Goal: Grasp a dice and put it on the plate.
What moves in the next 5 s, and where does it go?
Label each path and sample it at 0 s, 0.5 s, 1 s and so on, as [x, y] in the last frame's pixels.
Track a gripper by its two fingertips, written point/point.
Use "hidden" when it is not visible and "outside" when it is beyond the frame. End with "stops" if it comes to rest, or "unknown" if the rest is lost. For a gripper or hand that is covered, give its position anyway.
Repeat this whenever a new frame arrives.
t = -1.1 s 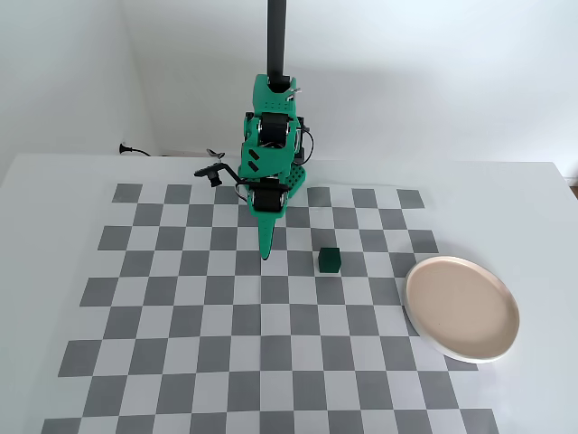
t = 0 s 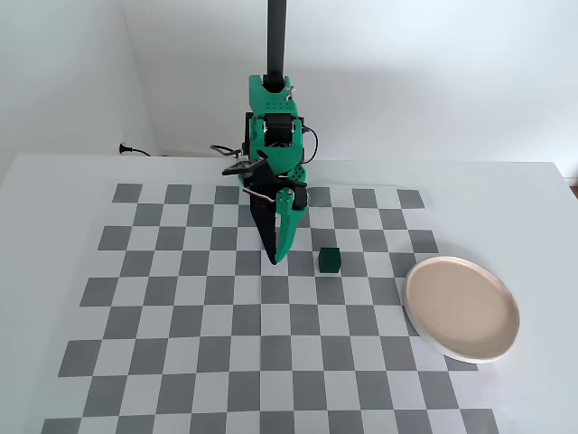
dark green cube dice: [330, 260] [330, 260] [330, 260] [330, 260] [330, 260] [330, 260] [330, 260] [331, 260] [334, 255] [380, 235] [438, 259]
gripper: [276, 264]/[276, 264] [285, 254]/[285, 254] [310, 236]/[331, 228] [329, 235]/[358, 224] [324, 251]/[353, 242] [321, 263]/[350, 254] [317, 269]/[346, 260] [320, 269]/[335, 263] [324, 264]/[338, 259] [370, 246]/[383, 239] [423, 267]/[436, 258]

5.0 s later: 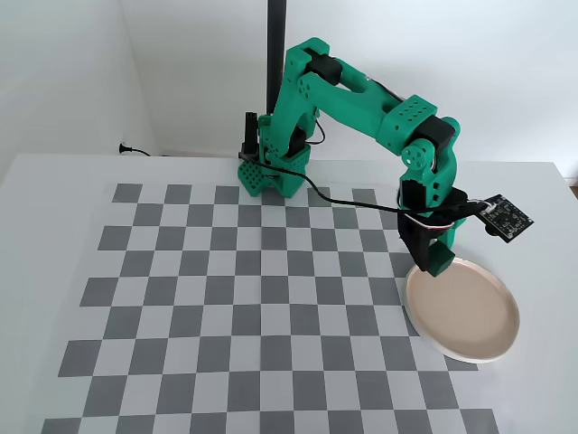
dark green cube dice: [438, 259] [463, 286] [463, 295] stops
gripper: [423, 267]/[436, 258] [451, 297]/[463, 287] [449, 301]/[471, 286] [448, 271]/[463, 260] [429, 221]/[429, 221] [375, 207]/[375, 207] [288, 240]/[288, 240] [264, 257]/[264, 257] stops

